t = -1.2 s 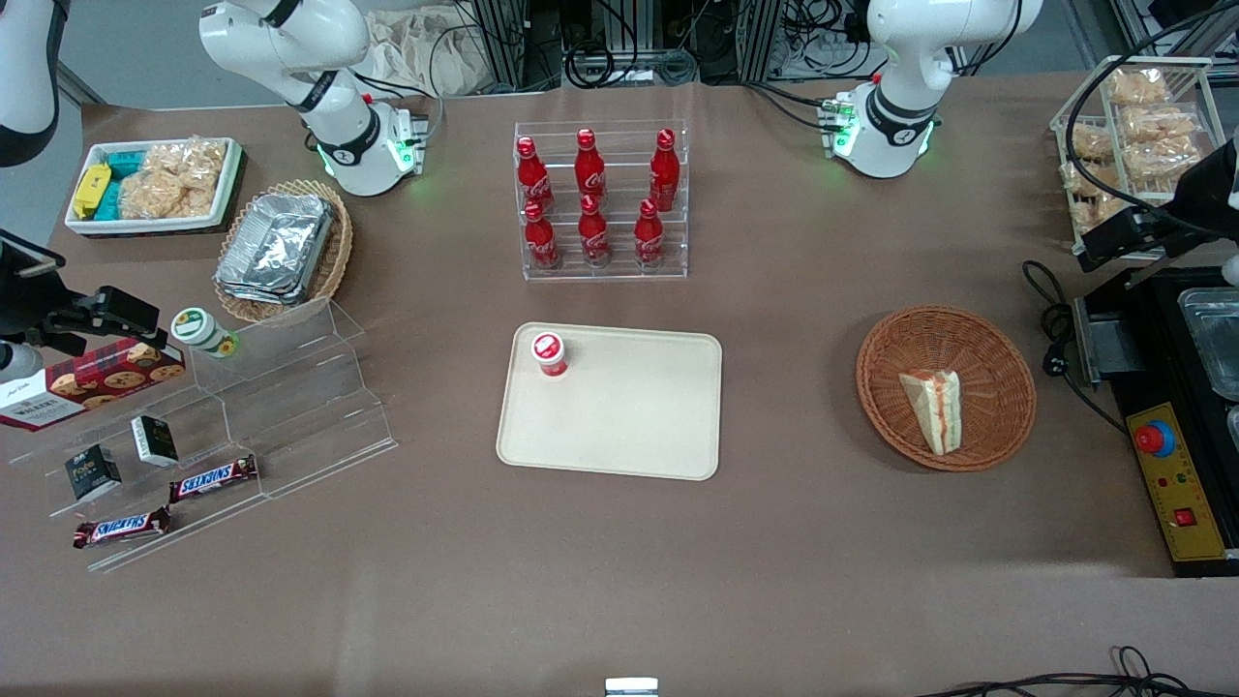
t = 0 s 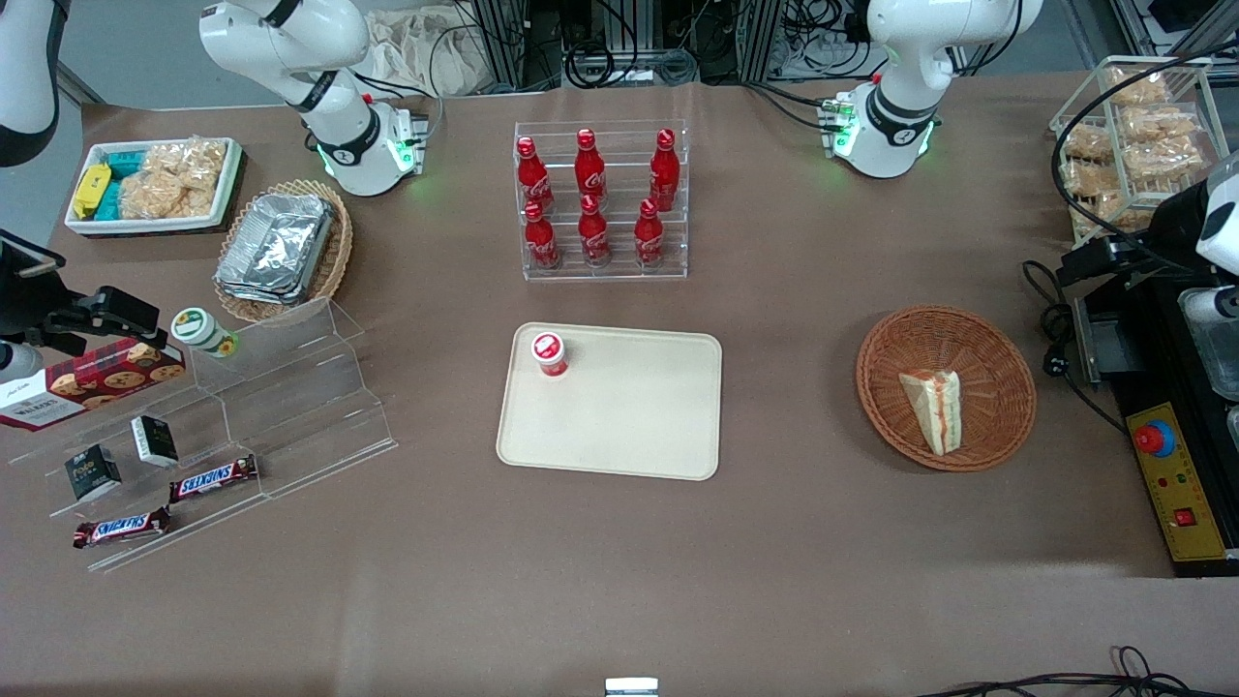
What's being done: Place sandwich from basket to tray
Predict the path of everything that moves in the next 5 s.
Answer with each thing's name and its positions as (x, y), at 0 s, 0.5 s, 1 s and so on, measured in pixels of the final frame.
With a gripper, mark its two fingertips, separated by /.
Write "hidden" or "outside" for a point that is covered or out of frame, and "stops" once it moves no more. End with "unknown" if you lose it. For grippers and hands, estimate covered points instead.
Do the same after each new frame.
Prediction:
wrapped triangular sandwich: (935, 409) (935, 409) (935, 409) (935, 409) (935, 409) (935, 409) (935, 409) (963, 387) (914, 331) (772, 346) (697, 393)
gripper: (1065, 292)/(1136, 278) (1035, 334)/(1100, 321) (983, 398)/(1037, 374) (929, 416)/(980, 394) (921, 413)/(972, 393) (916, 410)/(950, 397) (924, 411)/(949, 401) (968, 382)/(997, 371) (892, 317)/(925, 305) (740, 319)/(771, 310) (677, 388)/(703, 381)

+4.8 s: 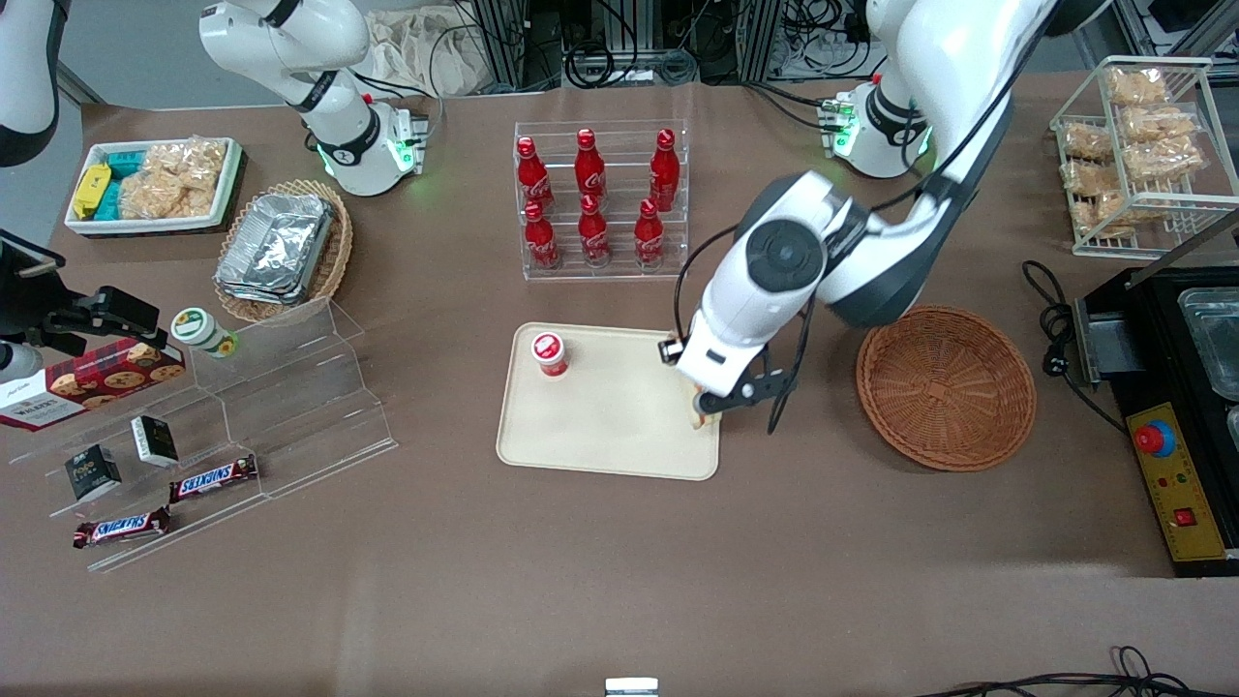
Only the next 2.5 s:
gripper: (684, 370)/(711, 363) (672, 394)/(698, 389) (662, 400)/(701, 390) (681, 405)/(735, 376) (790, 406)/(843, 365) (892, 384)/(954, 350)

